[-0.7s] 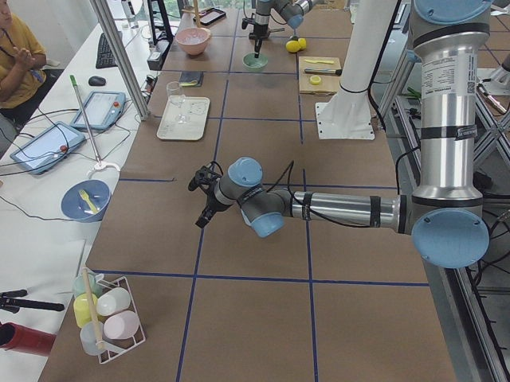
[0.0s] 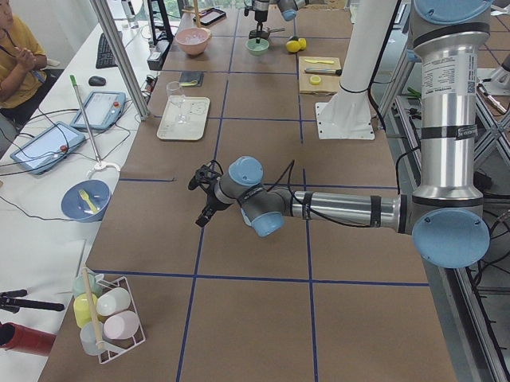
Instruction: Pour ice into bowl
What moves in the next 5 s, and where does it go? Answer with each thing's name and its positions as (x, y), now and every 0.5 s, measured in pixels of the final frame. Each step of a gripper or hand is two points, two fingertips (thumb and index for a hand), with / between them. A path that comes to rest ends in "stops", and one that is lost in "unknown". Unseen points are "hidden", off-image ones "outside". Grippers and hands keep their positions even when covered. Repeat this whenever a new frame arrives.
hand on the left: (16, 49)/(27, 49) (21, 48)/(31, 50) (27, 47)/(34, 50) (26, 46)/(36, 48) (24, 44)/(38, 46) (14, 45)/(28, 48) (16, 45)/(29, 49) (35, 47)/(46, 48) (43, 53)/(53, 57) (47, 60)/(58, 65) (45, 67)/(53, 71)
hand on the right: (23, 49)/(27, 52) (27, 49)/(28, 51) (32, 48)/(29, 50) (33, 46)/(29, 49) (33, 44)/(27, 47) (23, 46)/(18, 48) (25, 47)/(22, 49) (40, 46)/(45, 49) (44, 50)/(52, 53) (45, 55)/(53, 58) (37, 61)/(39, 67)
robot's left gripper: (199, 222)/(212, 203) (199, 222)/(212, 203) (199, 223)/(212, 204) (199, 222)/(212, 203) (185, 223)/(200, 205) (168, 231)/(185, 210) (197, 251)/(211, 226) (206, 260)/(219, 235) (205, 259)/(219, 234) (219, 269)/(231, 243) (223, 271)/(234, 244)
robot's right gripper: (258, 45)/(259, 45) (260, 47)/(260, 47) (260, 52)/(260, 51) (258, 47)/(258, 44) (252, 27)/(254, 24) (250, 11)/(250, 6) (248, 1)/outside stops

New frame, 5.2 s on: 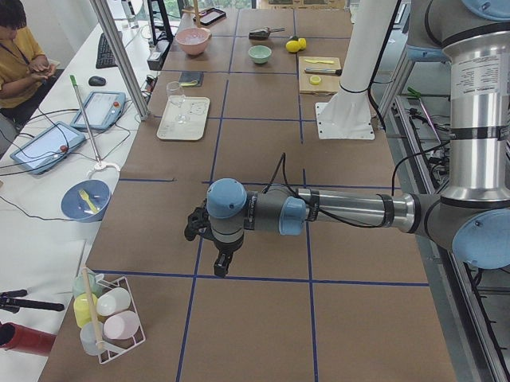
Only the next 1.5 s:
robot's left gripper: (224, 271)/(235, 244) (228, 271)/(237, 243) (221, 266)/(231, 238) (206, 252)/(218, 226)

